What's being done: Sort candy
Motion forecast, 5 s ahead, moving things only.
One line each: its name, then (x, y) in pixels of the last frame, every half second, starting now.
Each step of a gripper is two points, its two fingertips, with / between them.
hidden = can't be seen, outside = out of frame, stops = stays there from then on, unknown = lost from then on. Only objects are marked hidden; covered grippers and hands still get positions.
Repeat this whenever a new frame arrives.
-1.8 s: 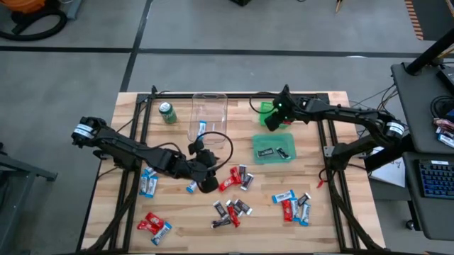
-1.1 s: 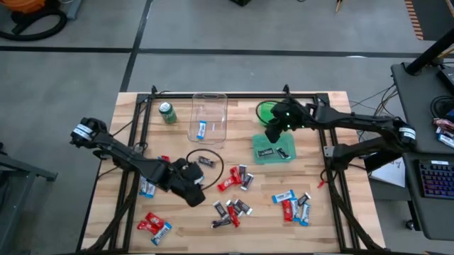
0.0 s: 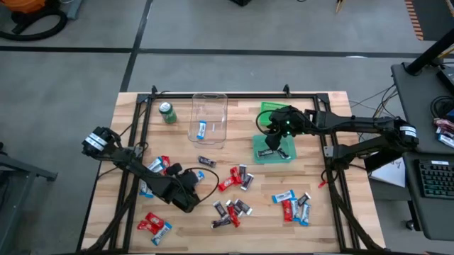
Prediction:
blue candy bar: (196, 181) (199, 183) (210, 137) (203, 113) (217, 132) stops
blue candy bar: (283, 196) (283, 196) (283, 196) (283, 196) (283, 196) (283, 196) (283, 196) hidden hidden (264, 191) (250, 179)
robot's left gripper: (190, 179)/(192, 183) (196, 186)/(197, 186) (209, 140)/(209, 140) (201, 117)/(203, 118) (203, 121)/(207, 124) (214, 158)/(216, 163) (214, 174)/(215, 179) (214, 170)/(216, 175) (215, 169)/(217, 175) (223, 174)/(225, 180) (236, 180)/(238, 186)
robot's right gripper: (264, 132)/(266, 128) (264, 133)/(267, 129) (263, 135)/(265, 131) (263, 135)/(265, 131) (263, 141)/(265, 136) (271, 175)/(271, 170) (285, 198)/(285, 193) (284, 199)/(283, 193) (279, 197)/(279, 195) (269, 194)/(269, 194) (247, 177)/(247, 176)

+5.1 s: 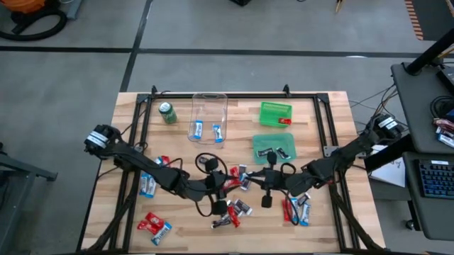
blue candy bar: (246, 176) (243, 174) (243, 174) (243, 175) (238, 167) hidden hidden (208, 123) hidden hidden (209, 126)
robot's left gripper: (238, 179)/(240, 185) (244, 173)/(246, 179) (246, 173)/(247, 176) (246, 175)/(246, 175) (243, 171)/(243, 171) (214, 122)/(214, 122) (208, 113)/(208, 113) (208, 111)/(209, 112) (208, 114)/(212, 118) (222, 146)/(224, 152) (218, 173)/(219, 179)
robot's right gripper: (246, 176)/(246, 176) (245, 174)/(246, 173) (246, 174)/(246, 174) (246, 175)/(246, 172) (250, 176)/(252, 167) (256, 171)/(258, 163) (256, 171)/(258, 163) (256, 171)/(258, 163) (256, 179)/(257, 172) (258, 207)/(259, 202) (286, 207)/(291, 202)

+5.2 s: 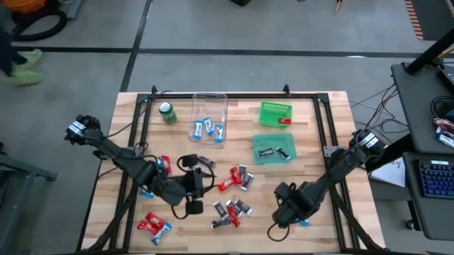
robot's left gripper: (216, 178)/(217, 185) (213, 186)/(213, 193) (215, 188)/(215, 195) (216, 189)/(216, 196) (219, 176)/(221, 183) (223, 147)/(226, 153) (223, 152)/(226, 157) (223, 161)/(226, 167) (196, 180)/(200, 184) (163, 183)/(168, 186) (157, 181)/(161, 183)
robot's right gripper: (289, 210)/(294, 205) (285, 215)/(291, 210) (285, 210)/(285, 209) (279, 203)/(279, 203) (272, 168)/(272, 168) (283, 116)/(283, 116) (279, 110)/(279, 110) (275, 114)/(279, 111) (266, 114)/(271, 110) (259, 117)/(263, 112) (260, 120)/(263, 116)

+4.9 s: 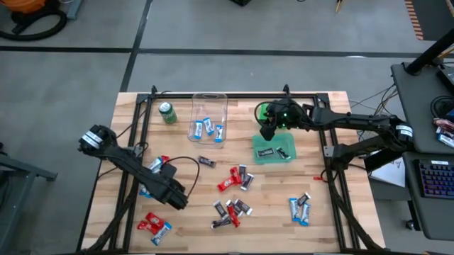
blue candy bar: (151, 187) hidden hidden hidden (192, 176) (214, 154) (218, 109) (211, 100) (213, 112) stops
robot's left gripper: (158, 181)/(162, 183) (152, 183)/(156, 184) (149, 181)/(157, 184) (157, 185)/(157, 185) (197, 174)/(197, 174) (212, 152)/(212, 152) (217, 109)/(217, 109) (211, 99)/(211, 100) (211, 103)/(213, 105) (211, 140)/(213, 143) (208, 173)/(209, 177)
robot's right gripper: (260, 120)/(263, 115) (259, 122)/(263, 117) (260, 123)/(263, 118) (260, 123)/(264, 119) (260, 126)/(263, 121) (259, 137)/(262, 131) (260, 153)/(261, 146) stops

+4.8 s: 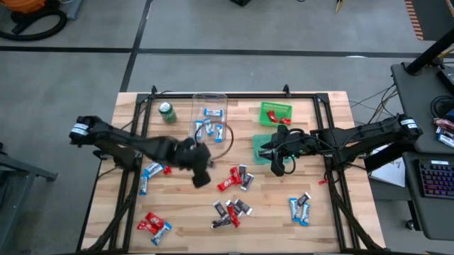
red candy bar: (227, 183) (227, 183) (227, 183) (227, 183) (227, 183) (226, 182) (232, 177) (245, 169) (251, 166) (254, 165) (254, 159)
robot's left gripper: (206, 163)/(207, 166) (216, 177)/(218, 181) (226, 175)/(229, 183) (224, 178)/(227, 187) (224, 181)/(226, 186) (223, 182)/(224, 185) (232, 175)/(233, 178) (242, 169)/(244, 172) (250, 165)/(251, 169) stops
robot's right gripper: (260, 155)/(261, 148) (260, 155)/(261, 149) (260, 155)/(262, 149) (261, 156)/(262, 150) (261, 157)/(263, 150) (261, 157)/(262, 151) (257, 165)/(257, 158) (256, 167)/(256, 161) (257, 167)/(257, 161) (255, 167)/(255, 162) (255, 165)/(255, 165)

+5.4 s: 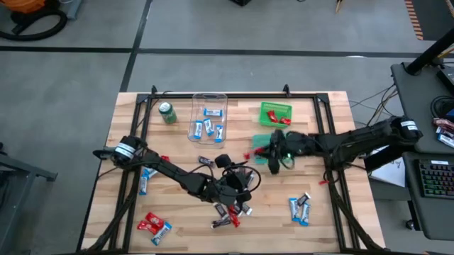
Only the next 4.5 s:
red candy bar: (254, 153) (275, 114) (275, 112) (271, 115) stops
blue candy bar: (155, 170) (155, 170) hidden hidden hidden hidden hidden hidden (204, 189) (211, 188)
robot's left gripper: (247, 162)/(251, 170) (244, 160)/(248, 169) (217, 161)/(220, 169) (190, 168)/(195, 175) (160, 163)/(168, 165) (162, 162)/(168, 164) (155, 168)/(160, 172) (156, 169)/(158, 171) (177, 176)/(177, 176) (222, 205)/(222, 205)
robot's right gripper: (256, 150)/(256, 150) (279, 111)/(279, 111) (272, 108)/(274, 108) (273, 111)/(277, 109) (273, 111)/(277, 109) (271, 113)/(275, 110) (271, 113)/(275, 111) (271, 113)/(275, 111) (266, 123)/(269, 120) (255, 164)/(254, 158)

